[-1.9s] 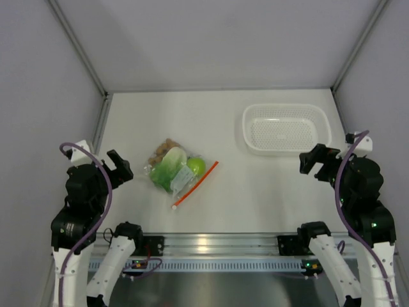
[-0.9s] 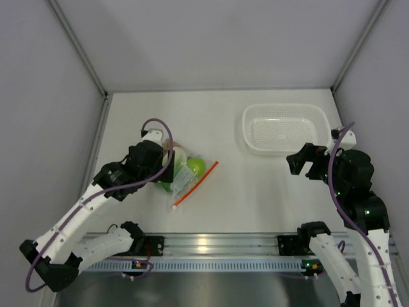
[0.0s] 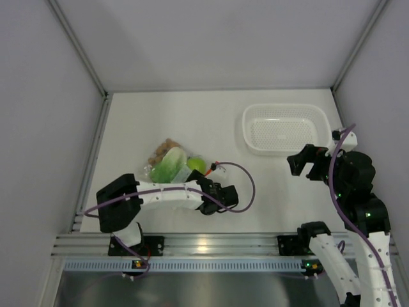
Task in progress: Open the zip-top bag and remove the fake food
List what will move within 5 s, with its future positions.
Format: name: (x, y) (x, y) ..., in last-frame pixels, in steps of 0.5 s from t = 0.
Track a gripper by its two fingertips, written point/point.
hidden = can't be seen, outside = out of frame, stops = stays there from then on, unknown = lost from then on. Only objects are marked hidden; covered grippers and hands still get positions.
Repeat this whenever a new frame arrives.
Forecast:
clear zip-top bag with orange zipper: (180, 173) (180, 173) (192, 162) (201, 153) (201, 165) (198, 171) (199, 167) (203, 169) (204, 169) (206, 170) (209, 171)
green apple: (196, 167) (196, 166) (199, 151) (203, 136) hidden (179, 157) (181, 155) (185, 157) (187, 156) (189, 157) (190, 160)
green and white lettuce: (168, 169) (170, 168) (182, 163) (194, 164) (202, 175) (206, 178) (208, 174) (212, 176) (213, 175) (215, 176) (217, 178)
brown lumpy fake food: (162, 152) (162, 153) hidden (214, 160) hidden hidden hidden hidden hidden hidden hidden
robot's left gripper: (181, 185)/(196, 195) (187, 190)/(189, 191) (199, 176)/(199, 176) (192, 150)/(192, 150) (193, 151)/(193, 151) (197, 154)/(197, 154) (201, 155)/(201, 155) (204, 155)/(204, 155) (207, 155)/(207, 155) stops
robot's right gripper: (289, 157)/(313, 158) (288, 157)/(313, 158) (287, 158)/(310, 159) (265, 169)/(281, 163) (239, 183)/(251, 170) (223, 179)/(233, 165) (220, 165)/(227, 156) (218, 167)/(225, 158) (220, 164)/(224, 158) (221, 164)/(221, 164) (222, 164)/(222, 164)

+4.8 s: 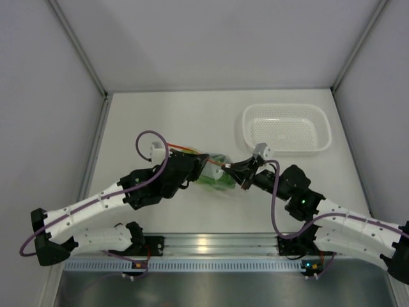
clear zip-top bag with orange zipper: (206, 170) (212, 173) (220, 176) (229, 180) (233, 183) (231, 183) (230, 183) (232, 183) (241, 181) (258, 180) (264, 180)
green apple: (189, 158) (192, 162) (197, 168) (207, 173) (209, 175) (205, 177) (205, 177) (208, 179) (217, 180) (234, 179) (243, 180)
green and white lettuce: (215, 177) (219, 179) (225, 182) (233, 187) (236, 189) (236, 189) (236, 189) (241, 189) (250, 188) (268, 187) (275, 187)
green onion: hidden hidden hidden hidden hidden hidden hidden hidden (242, 171) (261, 170) (268, 169)
robot's left gripper: (207, 155)/(207, 155) (201, 160)/(212, 144) (195, 133)/(217, 137) (224, 149)/(231, 177) (237, 160)/(239, 174) (242, 162)/(242, 171) (240, 164)/(241, 166) (233, 162)/(233, 164) (226, 164)/(226, 167) (223, 169)/(223, 171) (220, 174)/(220, 176)
robot's right gripper: (222, 166)/(222, 165) (222, 162)/(222, 162) (228, 164)/(228, 164) (237, 167)/(237, 167) (237, 169)/(237, 169) (236, 171)/(236, 171) (236, 170)/(236, 170) (238, 168)/(238, 168) (253, 165)/(254, 164) (282, 160)/(282, 160) (289, 159)/(289, 159)

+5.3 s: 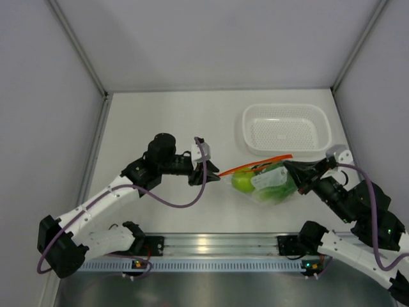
clear zip-top bag with orange zipper: (263, 180) (257, 183) (257, 184) (254, 184) (255, 185) (255, 185) (252, 187) (199, 163) (203, 167) (209, 170) (209, 170)
green apple: (243, 181) (237, 187) (239, 187) (236, 187) (238, 187) (238, 187) (236, 191) (185, 172) (201, 179) (206, 181) (207, 180)
green and white lettuce: (275, 186) (269, 189) (269, 192) (267, 191) (268, 193) (268, 193) (264, 195) (205, 159) (204, 161) (212, 163) (212, 164)
green onion: (267, 169) (259, 174) (259, 175) (256, 175) (257, 176) (257, 176) (252, 177) hidden (195, 171) hidden hidden
robot's left gripper: (219, 171)/(220, 178) (230, 158)/(232, 176) (238, 160)/(241, 175) (243, 166)/(245, 179) (241, 161)/(244, 174) (243, 165)/(245, 174) (240, 174)/(240, 174) (204, 146)/(204, 146) (206, 156)/(206, 156) (216, 155)/(216, 155) (223, 152)/(223, 152)
robot's right gripper: (285, 160)/(285, 160) (274, 165)/(274, 165) (272, 166)/(272, 166) (270, 167)/(271, 166) (270, 167)/(270, 167) (270, 167)/(270, 167) (266, 167)/(266, 167) (255, 164)/(263, 159) (244, 165)/(256, 161) (225, 173)/(236, 171) (210, 171)/(221, 168)

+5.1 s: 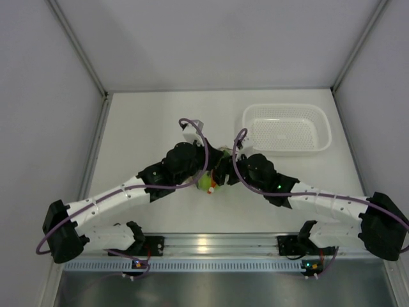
clear zip-top bag with orange zipper: (208, 169) (207, 169) (209, 169) (209, 169) (207, 169) (208, 170) (213, 171) (219, 174) (222, 176) (222, 177) (218, 177)
green apple: (207, 180) (203, 180) (204, 182) (204, 182) (205, 182) (207, 183) (215, 183) (220, 185) (221, 188) stops
green and white lettuce: (212, 164) (210, 165) (212, 166) (211, 166) (210, 166) (210, 165) (215, 165) (221, 169) (224, 171) stops
green onion: hidden hidden hidden hidden hidden (204, 171) (207, 173) (211, 176) (214, 178) (215, 178) hidden
robot's left gripper: (222, 153)/(222, 153) (216, 152)/(216, 152) (214, 153)/(214, 153) (214, 155)/(214, 155) (215, 154)/(215, 154) (207, 155)/(207, 155) (203, 155)/(203, 155) (229, 158)/(229, 158) (235, 161)/(235, 161) (232, 160)/(232, 160) (230, 162)/(230, 162)
robot's right gripper: (208, 173)/(220, 168) (204, 186)/(217, 177) (217, 179)/(227, 176) (222, 169)/(230, 172) (220, 164)/(231, 167) (228, 169)/(234, 170) (243, 173)/(248, 174) (240, 172)/(245, 172) (229, 177)/(237, 177) (221, 184)/(233, 185) (216, 186)/(228, 189)

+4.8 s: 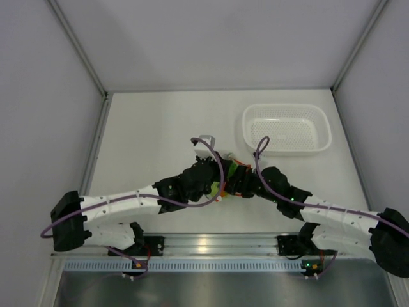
clear zip-top bag with orange zipper: (221, 177) (215, 178) (213, 175) (212, 173) (210, 172) (202, 170) (196, 171) (190, 175) (197, 177) (208, 176) (214, 174)
green apple: (219, 188) (216, 189) (215, 187) (216, 184) (224, 176) (235, 168) (254, 155) (270, 139) (272, 133) (263, 135) (257, 136)
green and white lettuce: (224, 172) (221, 173) (219, 170) (218, 167) (214, 166) (207, 166) (200, 169) (195, 173) (200, 175) (211, 173) (216, 171)
brown lumpy fake food: hidden (194, 171) (197, 166) (198, 163) (191, 165) (181, 165) hidden (165, 173) hidden hidden (193, 187)
green onion: hidden hidden hidden hidden hidden hidden hidden hidden (194, 182) (202, 179) (209, 177)
robot's left gripper: (231, 160)/(231, 160) (229, 162)/(229, 162) (224, 164)/(224, 164) (217, 163)/(217, 163) (217, 162)/(217, 162) (212, 156)/(212, 156) (196, 152)/(196, 152) (192, 158)/(192, 158) (199, 161)/(199, 161) (205, 154)/(205, 154) (212, 152)/(212, 152)
robot's right gripper: (218, 185)/(231, 187) (214, 185)/(225, 189) (209, 186)/(216, 191) (211, 182)/(217, 186) (224, 177)/(233, 180) (233, 176)/(242, 177) (252, 151)/(264, 154) (271, 135)/(284, 140) (268, 125)/(283, 130) (270, 123)/(292, 129) (250, 147)/(262, 148)

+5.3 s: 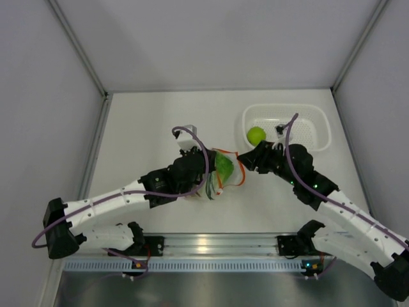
green and white lettuce: (216, 171) (217, 173) (215, 174) (212, 174) (211, 174) (212, 176) (215, 178) (217, 181) (222, 180) (219, 174) (215, 172)
brown lumpy fake food: (193, 187) (195, 187) hidden hidden hidden hidden (197, 190) (199, 196) (207, 200) stops
green onion: (210, 177) (213, 177) (214, 176) (215, 175) (216, 174) (220, 173) (225, 176) (227, 177) (230, 168) (226, 146) (225, 122)
robot's left gripper: (215, 152)/(215, 152) (218, 152)/(218, 152) (220, 153)/(220, 153) (218, 154)/(218, 154) (214, 155)/(214, 155) (212, 153)/(212, 153) (209, 151)/(209, 151) (211, 152)/(211, 152) (211, 155)/(211, 155) (210, 157)/(210, 157) (199, 153)/(199, 153)
robot's right gripper: (238, 156)/(247, 157) (219, 168)/(227, 168) (211, 171)/(219, 171) (215, 170)/(218, 170) (215, 169)/(216, 170) (217, 165)/(219, 165) (224, 171)/(225, 171) (222, 179)/(224, 178) (232, 166)/(233, 165) (228, 148)/(229, 147) (247, 132)/(249, 131)

